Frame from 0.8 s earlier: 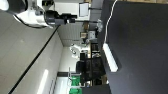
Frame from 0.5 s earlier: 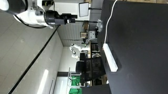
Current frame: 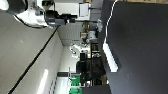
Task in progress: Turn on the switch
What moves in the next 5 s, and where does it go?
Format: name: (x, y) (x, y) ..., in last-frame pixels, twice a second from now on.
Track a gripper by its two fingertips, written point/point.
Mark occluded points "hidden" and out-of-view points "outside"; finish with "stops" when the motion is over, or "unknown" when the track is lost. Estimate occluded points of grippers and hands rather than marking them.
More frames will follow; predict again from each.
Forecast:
black robot gripper: (77, 17)/(75, 21) (78, 21)/(77, 26) (80, 25)/(78, 31) (84, 38)/(84, 43) (89, 42)/(88, 43) (90, 43)/(90, 44) (90, 43)/(90, 44) (91, 43)/(91, 44) (95, 46)/(95, 46) (101, 47)/(101, 48) (104, 47)/(104, 47)

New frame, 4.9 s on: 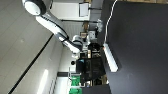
black robot gripper: (104, 46)/(104, 47) (103, 47)/(103, 48) (103, 47)/(103, 48) (103, 48)/(103, 48) (103, 47)/(103, 48) (104, 47)/(104, 47) (104, 46)/(104, 47) (104, 46)/(104, 47) (103, 46)/(103, 47) (100, 46)/(100, 47) (95, 47)/(95, 48)

